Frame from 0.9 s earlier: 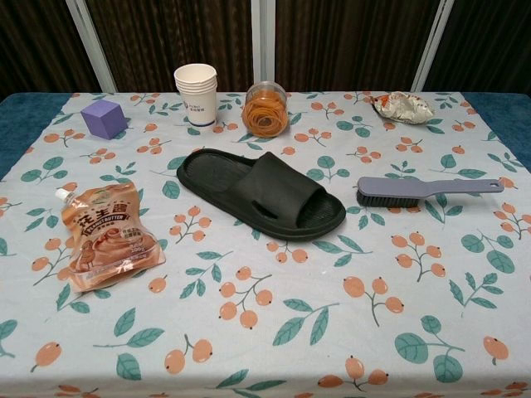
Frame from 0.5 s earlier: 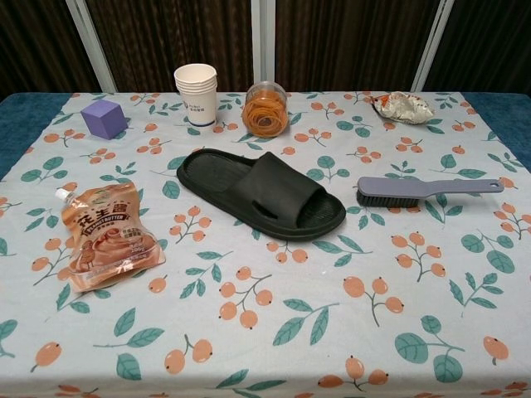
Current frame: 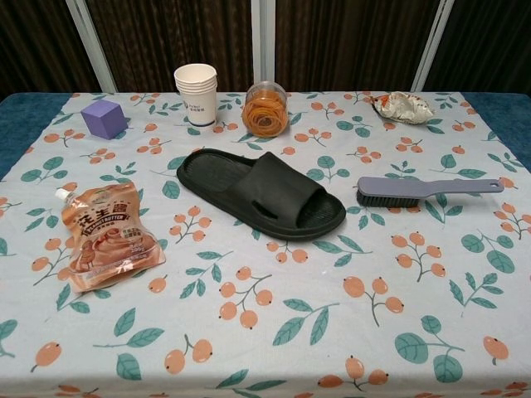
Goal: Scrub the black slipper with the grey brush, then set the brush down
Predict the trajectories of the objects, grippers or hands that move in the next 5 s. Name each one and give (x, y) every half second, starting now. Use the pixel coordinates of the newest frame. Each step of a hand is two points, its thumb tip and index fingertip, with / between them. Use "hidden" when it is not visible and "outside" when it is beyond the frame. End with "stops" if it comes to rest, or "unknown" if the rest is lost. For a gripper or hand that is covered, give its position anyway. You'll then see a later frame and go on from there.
grey brush: (420, 190) (420, 190) (420, 190) (420, 190) (420, 189) (421, 185) (419, 165) (421, 88) (416, 69) (405, 84) (391, 107)
left robot hand: outside outside outside outside outside outside outside (4, 163)/(56, 67) (121, 173)/(179, 106) (169, 198)/(225, 146) (180, 193)/(224, 159)
right robot hand: outside (505, 180)/(469, 131) (483, 204)/(457, 173) (462, 215)/(439, 184) (450, 223)/(431, 193) (437, 210)/(425, 176) (433, 175)/(428, 162) (445, 113)/(434, 98) (443, 98)/(430, 83) (432, 109)/(420, 95) (416, 129)/(406, 114)

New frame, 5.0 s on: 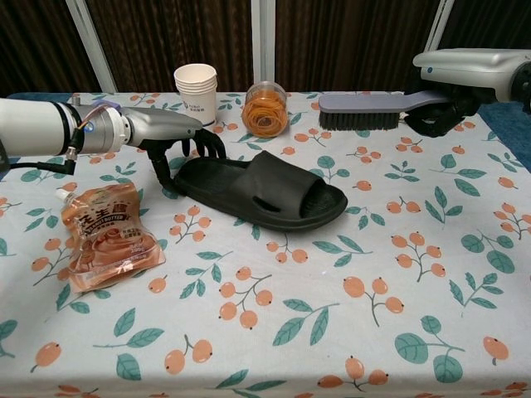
grey brush: (391, 107) (339, 137) (310, 166) (330, 147) (311, 162) (310, 150) (323, 169) (369, 161) (397, 164) (406, 186) (405, 184)
black slipper: (261, 192) (263, 198) (262, 202) (261, 203) stops
left robot hand: (180, 193)/(224, 159) (182, 197)/(227, 162) (181, 200)/(224, 163) (180, 200)/(224, 164) (178, 200)/(222, 164) (179, 198)/(224, 163) (179, 194)/(225, 161) (177, 183)/(228, 140) (149, 153)/(199, 96) (101, 129)/(142, 59) outside
right robot hand: (416, 129)/(406, 114) (363, 150)/(352, 135) (332, 177)/(320, 161) (355, 156)/(342, 139) (333, 172)/(320, 157) (333, 158)/(321, 142) (348, 177)/(335, 161) (394, 171)/(382, 155) (421, 175)/(407, 156) (442, 198)/(391, 135) outside

